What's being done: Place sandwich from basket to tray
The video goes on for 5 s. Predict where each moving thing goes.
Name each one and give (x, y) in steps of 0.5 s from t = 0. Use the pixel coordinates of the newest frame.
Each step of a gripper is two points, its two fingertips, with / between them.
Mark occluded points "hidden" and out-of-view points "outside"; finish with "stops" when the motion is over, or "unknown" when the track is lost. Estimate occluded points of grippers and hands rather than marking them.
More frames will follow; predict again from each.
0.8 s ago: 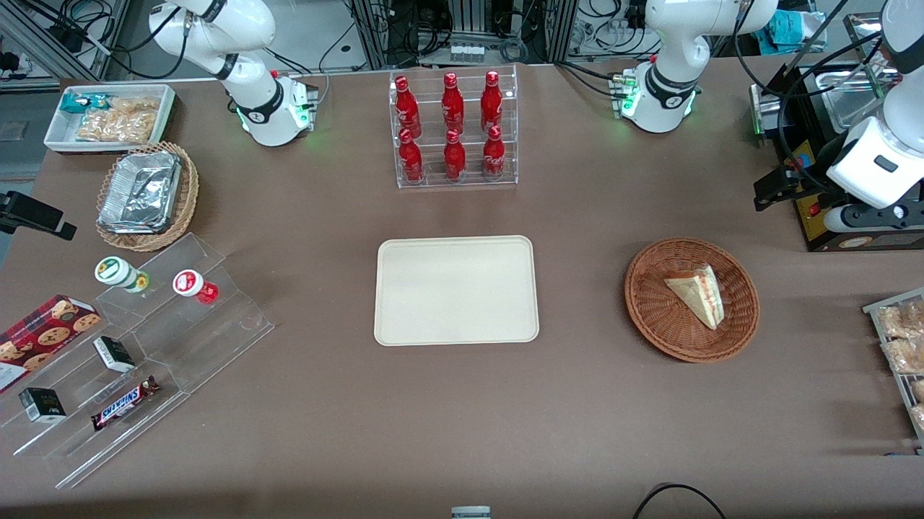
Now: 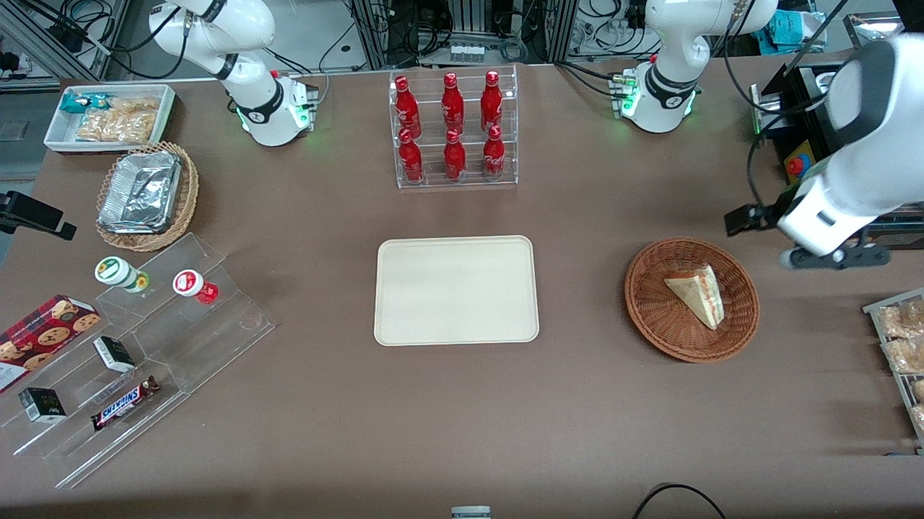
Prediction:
triangular sandwich: (699, 296) (699, 296) (699, 296) (695, 296) (636, 297) (577, 298) (522, 298) (483, 295) (455, 293) stops
robot gripper: (791, 261)/(811, 261) (730, 281)/(750, 281) (716, 290)/(734, 285) (698, 298)/(715, 289) (635, 300)/(652, 293) (572, 301)/(589, 298) (515, 300)/(533, 300) (474, 297)/(493, 297) (446, 294)/(466, 294) (471, 294)/(492, 294) (530, 288)/(551, 288)

